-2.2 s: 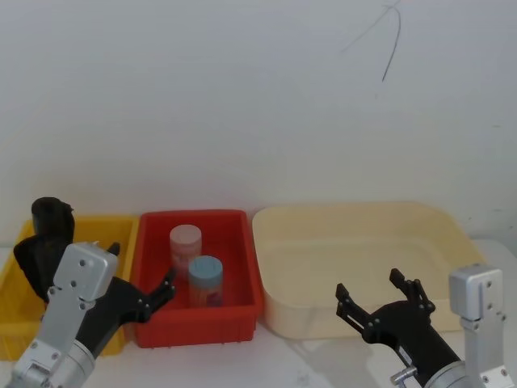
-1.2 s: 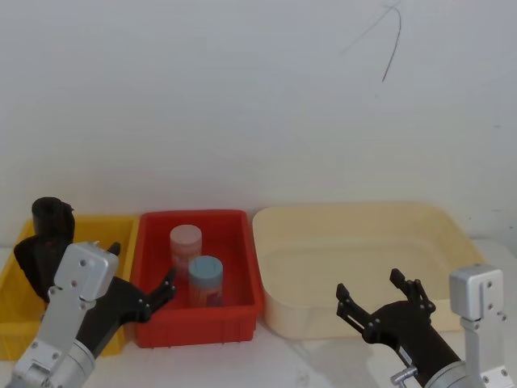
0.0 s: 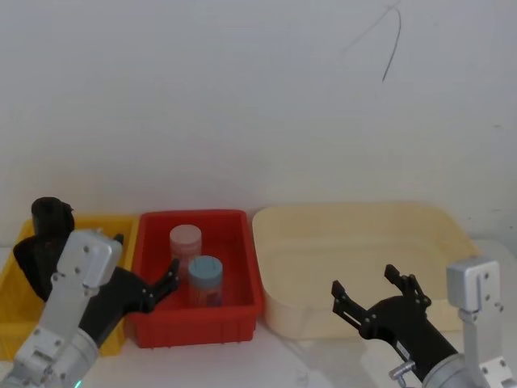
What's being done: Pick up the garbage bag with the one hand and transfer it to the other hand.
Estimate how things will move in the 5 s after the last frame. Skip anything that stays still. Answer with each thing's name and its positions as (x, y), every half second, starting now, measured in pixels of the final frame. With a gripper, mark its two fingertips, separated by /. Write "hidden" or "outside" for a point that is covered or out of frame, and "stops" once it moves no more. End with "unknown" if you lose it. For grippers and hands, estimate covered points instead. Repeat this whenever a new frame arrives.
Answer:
left gripper: (120, 236)/(176, 262) (107, 229)/(170, 251) (31, 280)/(103, 292) (0, 295)/(61, 308) (0, 268)/(59, 285) (0, 248)/(63, 266) (1, 244)/(63, 259) (6, 246)/(68, 259) (19, 245)/(80, 257) (30, 239)/(92, 251) (35, 237)/(98, 249)
right gripper: (336, 284)/(389, 268) (297, 266)/(346, 245) (235, 252)/(280, 227) (198, 247)/(244, 221) (188, 252)/(233, 227) (186, 256)/(231, 230) (192, 253)/(236, 230) (196, 252)/(240, 231) (196, 258)/(239, 236) (190, 265)/(233, 243) (184, 271)/(227, 249)

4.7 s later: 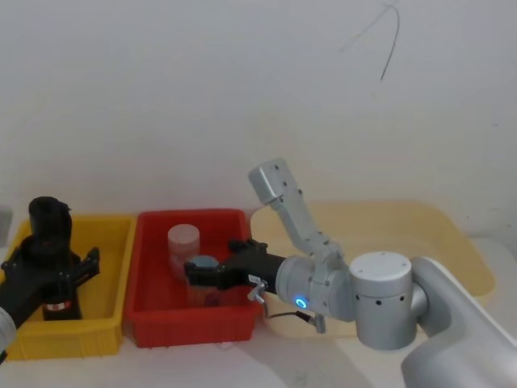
black garbage bag roll: (58, 280) (58, 280) (58, 280) (58, 280) (59, 280) (61, 279) (63, 278) (63, 264) (82, 206) (125, 159) (177, 144)
blue-lidded toothpick jar: (205, 284) (205, 284) (204, 284) (203, 284) (203, 284) (203, 284) (203, 284) (197, 279) (205, 242) (240, 200) (297, 186)
left gripper: (34, 238)/(96, 250) (36, 237)/(99, 249) (38, 237)/(99, 248) (39, 236)/(100, 248) (40, 236)/(99, 247) (43, 237)/(95, 246) (46, 238)/(91, 245) (47, 220)/(91, 229) (69, 161)/(114, 172) (116, 117)/(158, 130) (171, 106)/(210, 119)
right gripper: (187, 268)/(230, 245) (183, 274)/(225, 251) (183, 277)/(221, 256) (184, 279)/(218, 261) (184, 281)/(215, 264) (184, 281)/(215, 264) (184, 281)/(215, 264) (180, 275)/(212, 260) (189, 233)/(223, 221) (224, 188)/(259, 179) (281, 174)/(317, 168)

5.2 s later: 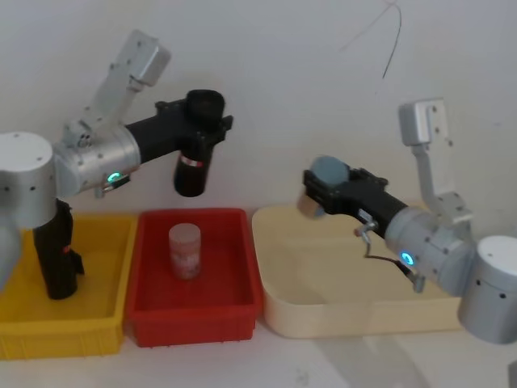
black garbage bag roll: (198, 142) (242, 145) (248, 145) stops
blue-lidded toothpick jar: (322, 187) (372, 229) (372, 268) (366, 261) (361, 261) hidden hidden hidden hidden hidden hidden
left gripper: (192, 106)/(230, 120) (236, 108)/(272, 124) (243, 107)/(279, 123) (244, 106)/(280, 123) stops
right gripper: (306, 175)/(343, 171) (355, 217)/(390, 212) (358, 233)/(400, 227) (348, 237)/(397, 228) (316, 226)/(363, 213) (263, 197)/(312, 182) (234, 193)/(285, 172) (228, 182)/(279, 166) (223, 172)/(272, 159) (219, 162)/(266, 154) (223, 159)/(260, 154)

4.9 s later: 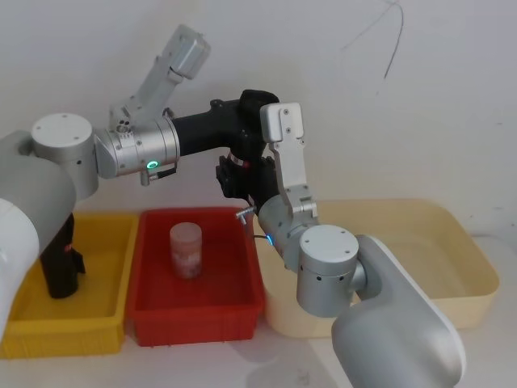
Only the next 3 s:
black garbage bag roll: (252, 143) (252, 143) (255, 142) (281, 141) (325, 151) (343, 188) (339, 221)
left gripper: (247, 106)/(284, 123) (247, 106)/(284, 123) (252, 103)/(286, 126) (258, 100)/(289, 130) stops
right gripper: (223, 159)/(260, 154) (223, 158)/(260, 154) (227, 157)/(264, 153) (255, 156)/(293, 152) (301, 160)/(342, 157) (327, 169)/(375, 167) (330, 173)/(385, 171)

